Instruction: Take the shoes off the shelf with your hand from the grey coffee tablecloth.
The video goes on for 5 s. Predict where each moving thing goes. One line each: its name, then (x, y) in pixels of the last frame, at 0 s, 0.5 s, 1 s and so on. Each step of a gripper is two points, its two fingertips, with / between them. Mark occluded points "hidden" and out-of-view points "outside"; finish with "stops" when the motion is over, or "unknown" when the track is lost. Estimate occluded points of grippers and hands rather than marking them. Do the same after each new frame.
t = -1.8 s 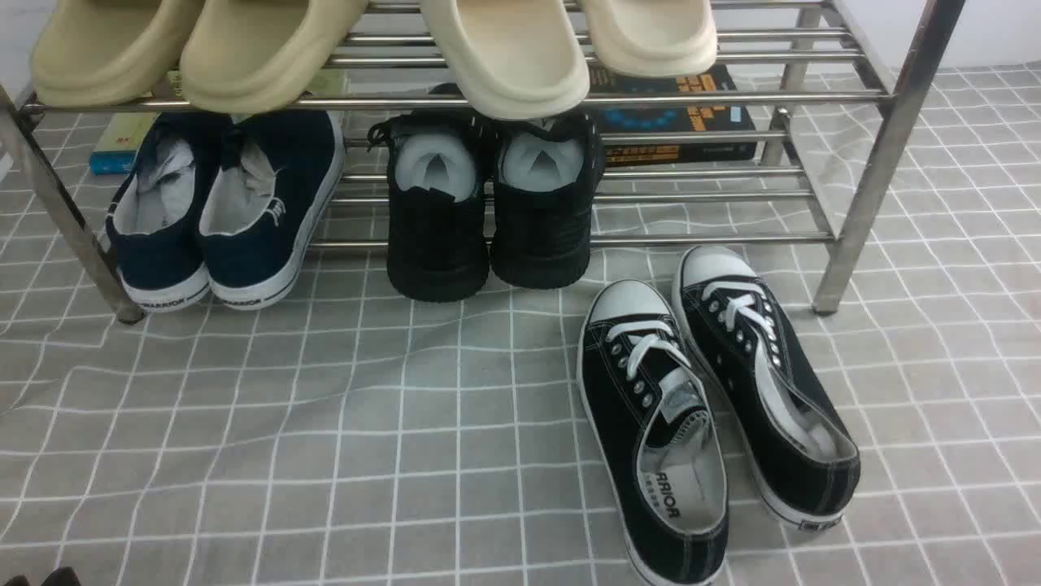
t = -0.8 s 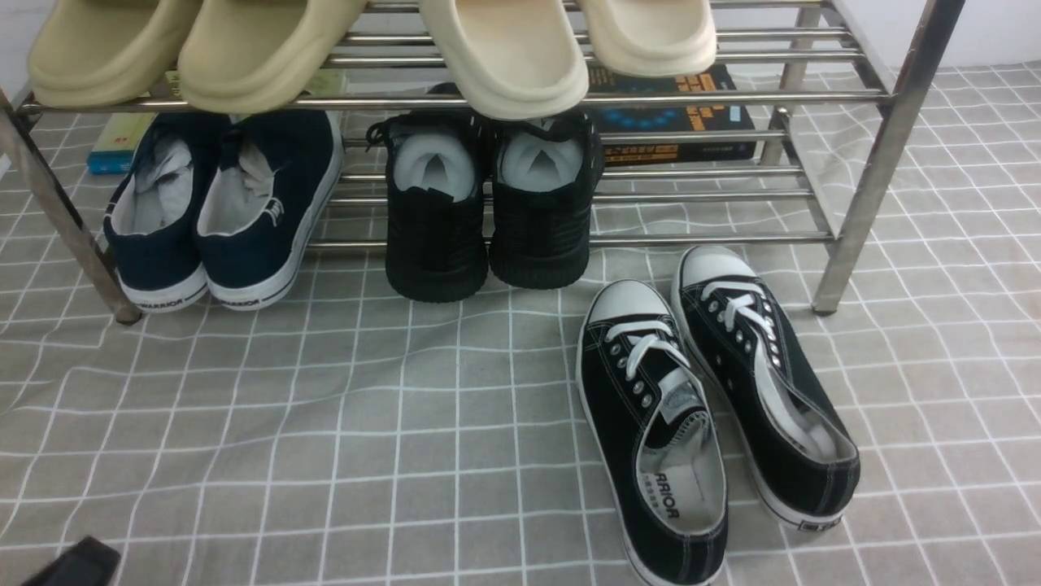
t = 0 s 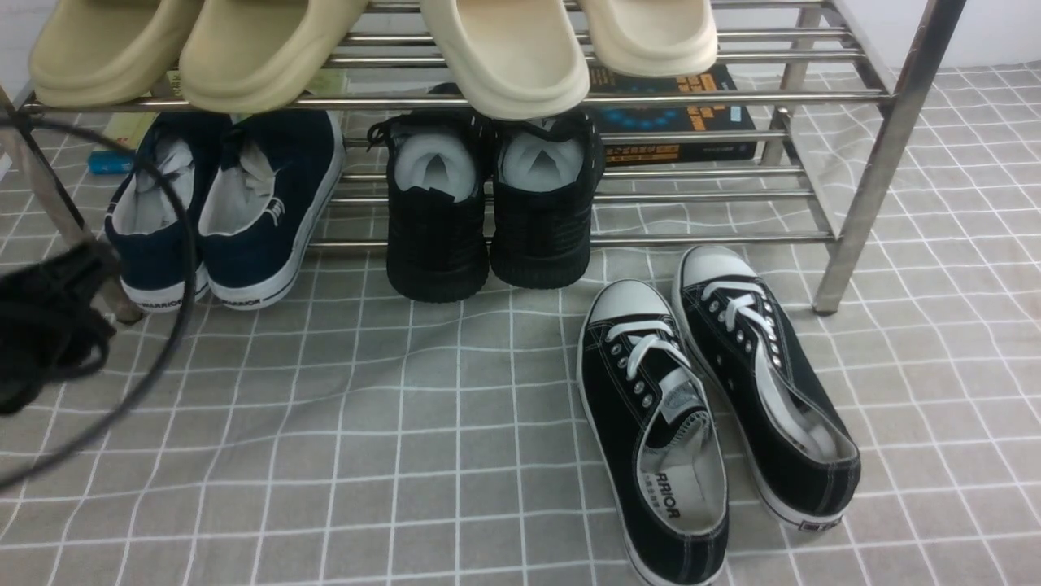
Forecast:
navy canvas shoe: (164, 210) (164, 210) (164, 211) (150, 216) (115, 255) (91, 324) (84, 405) (84, 462) stops
robot's left gripper: (78, 343)/(100, 325) (48, 247)/(77, 181) (114, 279)/(136, 219) (128, 294)/(131, 289) (33, 332)/(38, 327) outside outside outside outside (27, 270)/(28, 270) (46, 235)/(46, 235)

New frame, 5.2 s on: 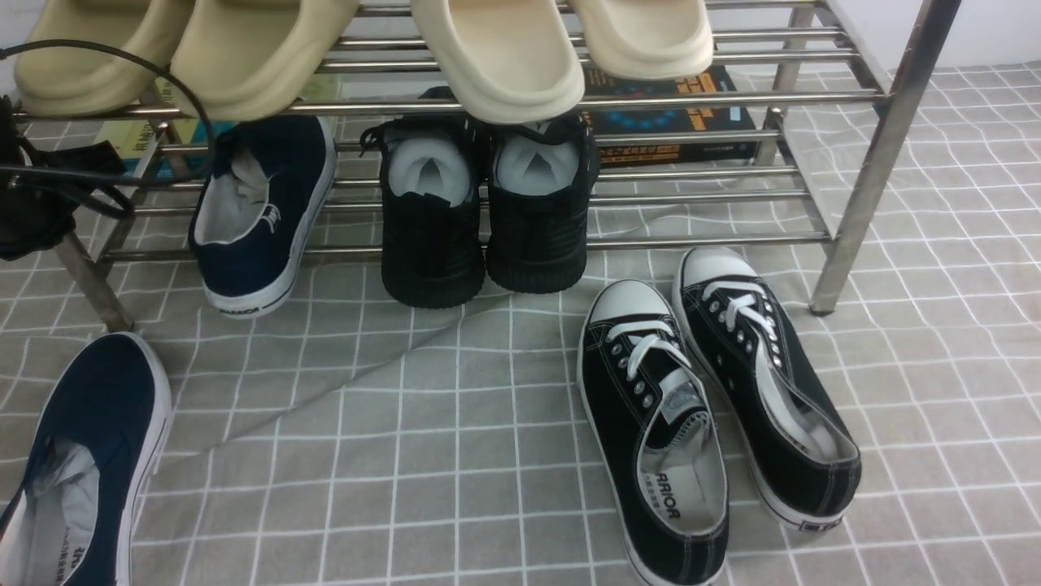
navy canvas shoe: (262, 212) (262, 212) (263, 213) (265, 230) (254, 285) (218, 365) (205, 421) (226, 439) (242, 454) stops
robot's left gripper: (47, 232)/(48, 232) (146, 267)/(174, 252) (192, 268)/(236, 225) (217, 284)/(229, 272) (133, 363)/(140, 358) (154, 505)/(160, 498) (114, 552)/(120, 544) (152, 559)/(169, 540) (47, 570)/(78, 552) outside (14, 562)/(16, 561)

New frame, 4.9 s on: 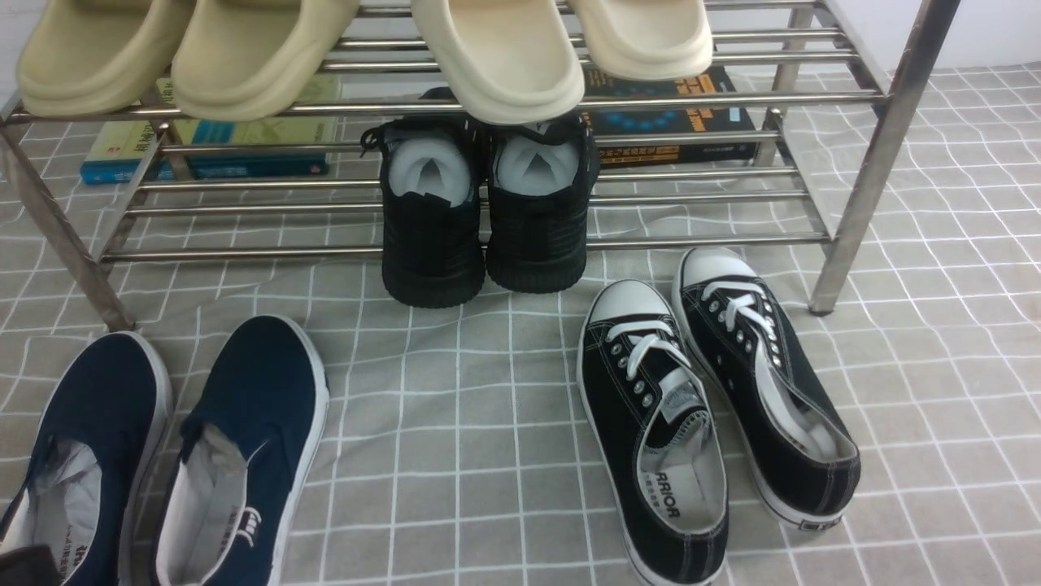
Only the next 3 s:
robot's left gripper: (40, 573)/(42, 572) (37, 500)/(40, 500) (64, 559)/(70, 559) outside outside stops

